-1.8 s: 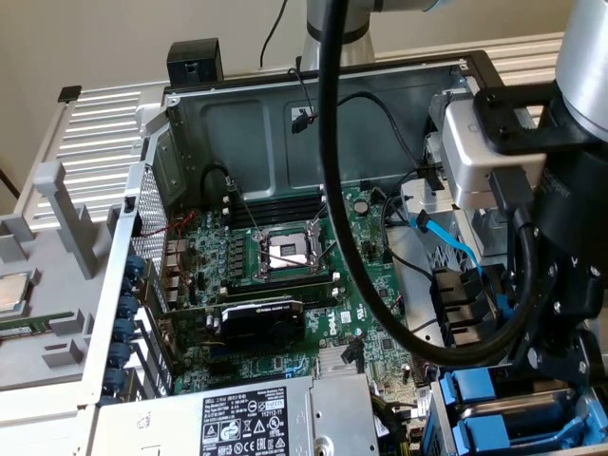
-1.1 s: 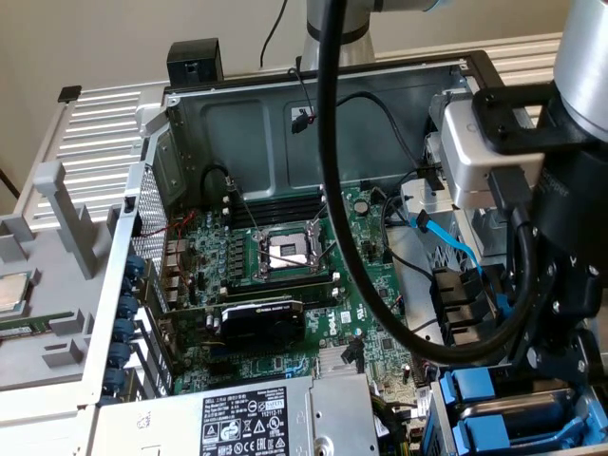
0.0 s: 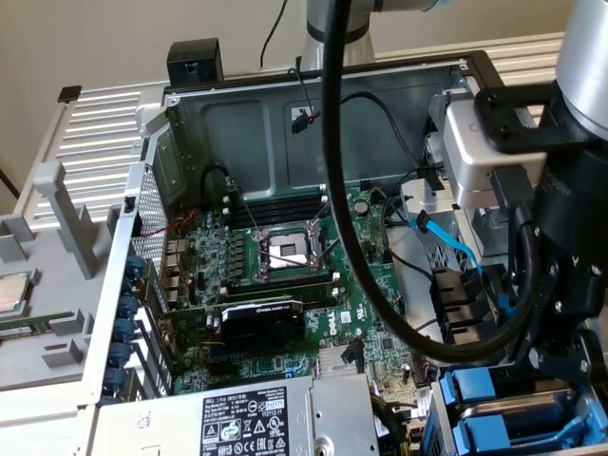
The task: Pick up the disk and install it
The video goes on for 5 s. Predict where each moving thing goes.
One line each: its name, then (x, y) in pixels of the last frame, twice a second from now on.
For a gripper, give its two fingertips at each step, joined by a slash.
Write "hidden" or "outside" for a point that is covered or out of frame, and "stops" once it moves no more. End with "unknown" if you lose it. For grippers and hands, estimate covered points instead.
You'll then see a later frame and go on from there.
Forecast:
black robot gripper: (515, 382)/(523, 392) (515, 382)/(524, 392) (516, 382)/(524, 393) (515, 383)/(523, 393) (514, 384)/(523, 394) (515, 383)/(524, 393) (517, 381)/(525, 392) (518, 379)/(527, 390) (521, 375)/(530, 385) (528, 358)/(537, 368) (534, 341)/(544, 350)

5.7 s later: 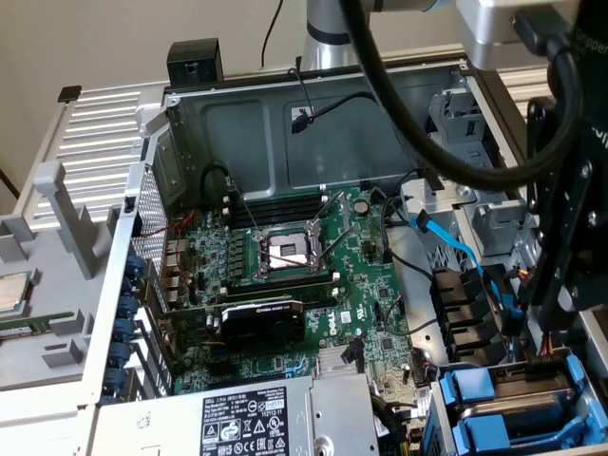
black robot gripper: (543, 317)/(554, 326) (541, 315)/(551, 323) (530, 307)/(539, 315) (524, 305)/(534, 313) (523, 305)/(533, 313) (523, 305)/(532, 313) (522, 307)/(532, 316) (521, 314)/(530, 322) (516, 320)/(525, 328) (513, 323)/(521, 332) (511, 326)/(519, 334)

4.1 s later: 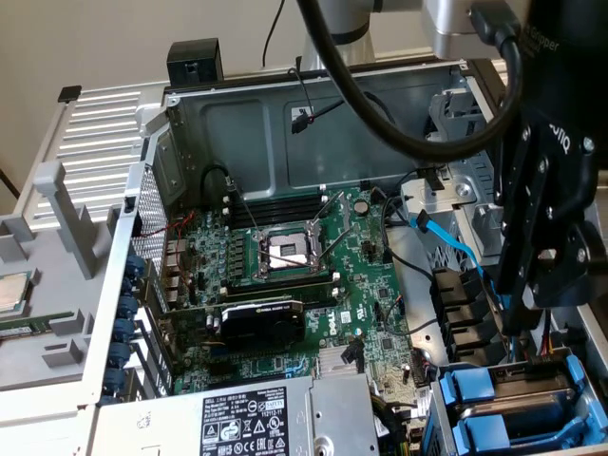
black robot gripper: (515, 321)/(523, 330) (513, 324)/(521, 332) (511, 326)/(518, 335) (509, 328)/(517, 337) (509, 330)/(516, 339) (508, 332)/(516, 340) (508, 333)/(515, 341) (506, 331)/(515, 341) (502, 320)/(514, 336) (500, 315)/(514, 334) (500, 315)/(514, 334)

